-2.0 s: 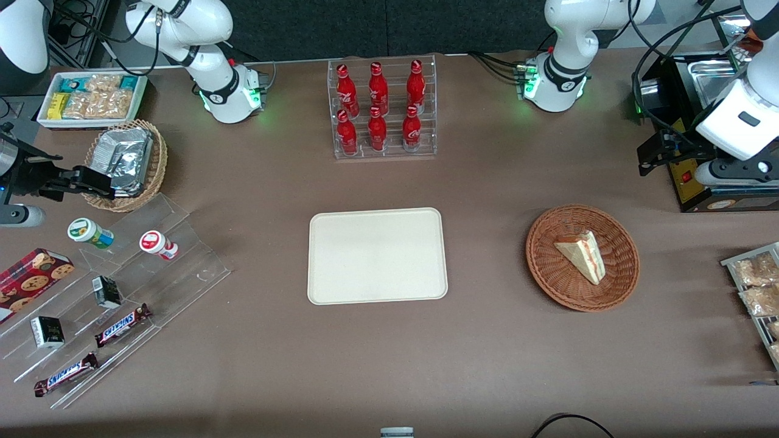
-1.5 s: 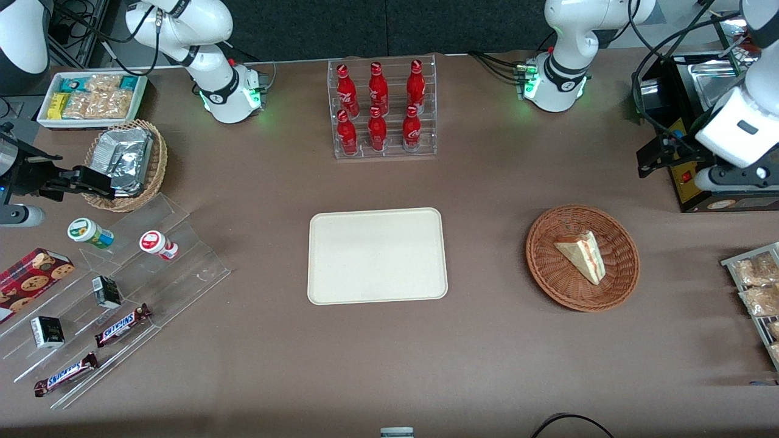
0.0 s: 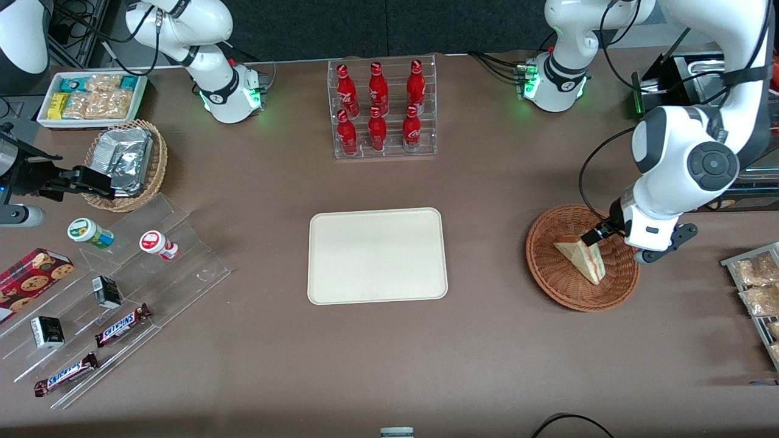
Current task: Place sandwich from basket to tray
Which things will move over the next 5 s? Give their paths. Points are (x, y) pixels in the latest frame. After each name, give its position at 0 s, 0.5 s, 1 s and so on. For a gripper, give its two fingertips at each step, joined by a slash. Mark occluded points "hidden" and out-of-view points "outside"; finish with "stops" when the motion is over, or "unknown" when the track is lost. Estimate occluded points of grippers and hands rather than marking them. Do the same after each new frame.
triangular sandwich: (583, 257) (583, 257) (583, 257) (583, 257) (584, 258) (585, 266) (519, 268) (454, 269) (402, 267) (385, 260) (383, 260)
gripper: (587, 240)/(617, 222) (585, 246)/(611, 228) (579, 254)/(603, 234) (573, 255)/(597, 235) (573, 254)/(587, 242) (578, 257)/(583, 253) (520, 255)/(526, 252) (441, 250)/(446, 248) (399, 252)/(405, 252) (385, 246)/(391, 246) (382, 245)/(388, 245)

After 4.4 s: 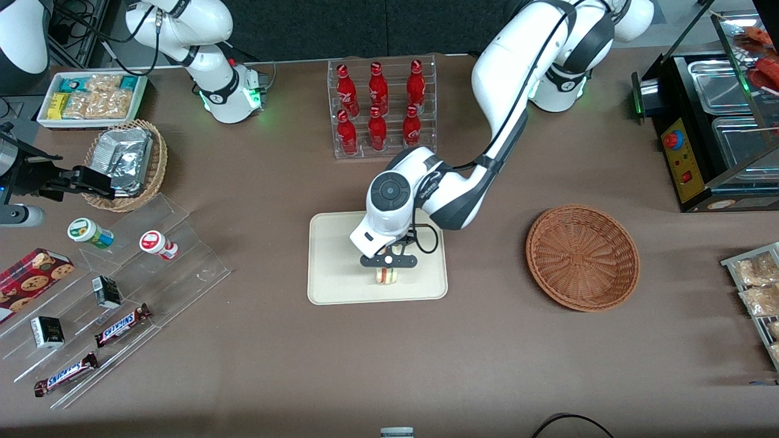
gripper: (386, 245)/(392, 245) (383, 246)/(389, 246) (378, 248)/(385, 247) (372, 250)/(388, 248) (381, 257)/(415, 253) (446, 249)/(483, 249) (519, 239)/(556, 244) (575, 216)/(616, 221) (625, 186)/(674, 188) (635, 175)/(686, 176) (632, 176)/(683, 176)

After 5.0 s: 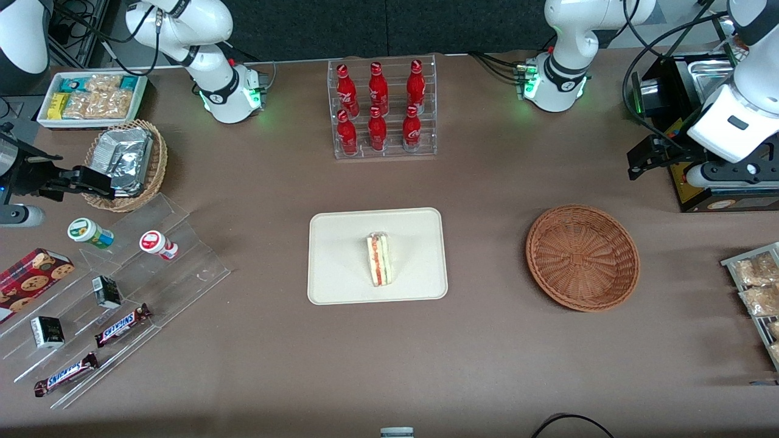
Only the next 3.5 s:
gripper: (632, 176)/(683, 176) (627, 176)/(677, 176) (625, 175)/(675, 176) (628, 176)/(679, 176) (633, 177)/(683, 176) (648, 179)/(696, 176) (641, 179)/(690, 177) (639, 179)/(689, 177)

